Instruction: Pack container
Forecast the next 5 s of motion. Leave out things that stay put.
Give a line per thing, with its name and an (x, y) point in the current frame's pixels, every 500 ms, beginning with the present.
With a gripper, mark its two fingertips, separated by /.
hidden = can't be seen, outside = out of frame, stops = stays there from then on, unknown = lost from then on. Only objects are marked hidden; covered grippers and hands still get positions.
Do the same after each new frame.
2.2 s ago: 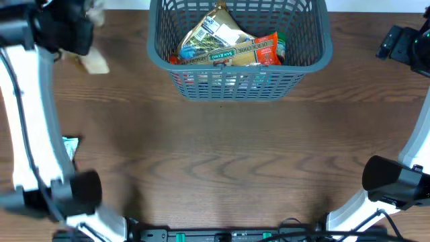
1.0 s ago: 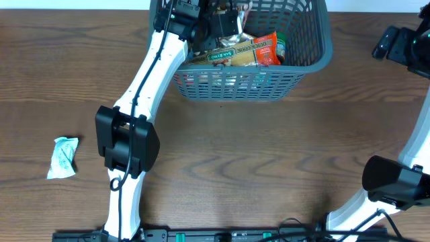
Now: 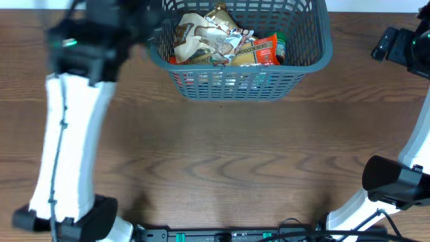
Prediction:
small teal packet: hidden (63, 157) (63, 157) (63, 157) (64, 157) (66, 157) (70, 157) hidden hidden hidden (276, 38)
robot's left gripper: outside/(135, 21) outside/(31, 98) (6, 152)/(47, 134) (37, 155)/(71, 146) (49, 155)/(80, 150) (58, 160)/(78, 157) (70, 158)/(72, 157) (68, 89)/(70, 89) outside outside (266, 20)/(267, 23)

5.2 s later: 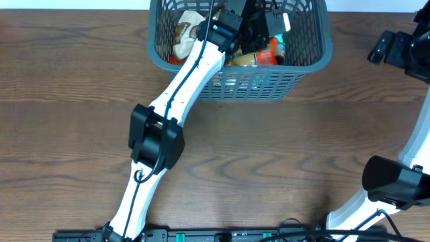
small teal packet: (276, 38) (284, 37) stops
spaghetti pack with orange ends: (227, 57) (226, 63) stops
robot's left gripper: (266, 27)/(266, 30) (261, 17)/(269, 49) outside/(245, 22) (126, 40)/(161, 65) (119, 67)/(156, 84) (105, 125)/(143, 136) (79, 128)/(121, 131) stops
robot's right gripper: (375, 58)/(416, 73) (375, 58)/(415, 73) (378, 24)/(420, 35) (362, 35)/(403, 44) (333, 73)/(375, 81) (311, 113)/(351, 119) (301, 132)/(338, 137) (303, 141)/(339, 146) (307, 139)/(344, 146) (306, 124)/(344, 123) (299, 135)/(337, 130)

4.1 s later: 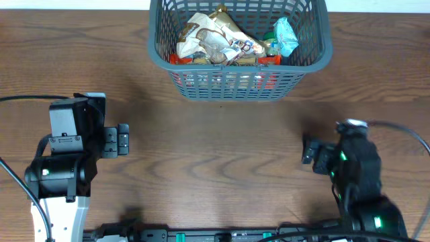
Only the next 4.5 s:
robot's left gripper: (78, 129)/(119, 131) (78, 129)/(119, 131) (78, 129)/(119, 131) (78, 129)/(119, 131) (78, 129)/(119, 131) (81, 119)/(127, 121) (98, 130)/(137, 130) (112, 134)/(149, 138) stops
robot's right gripper: (311, 135)/(348, 142) (303, 126)/(342, 123) (297, 137)/(334, 132) stops

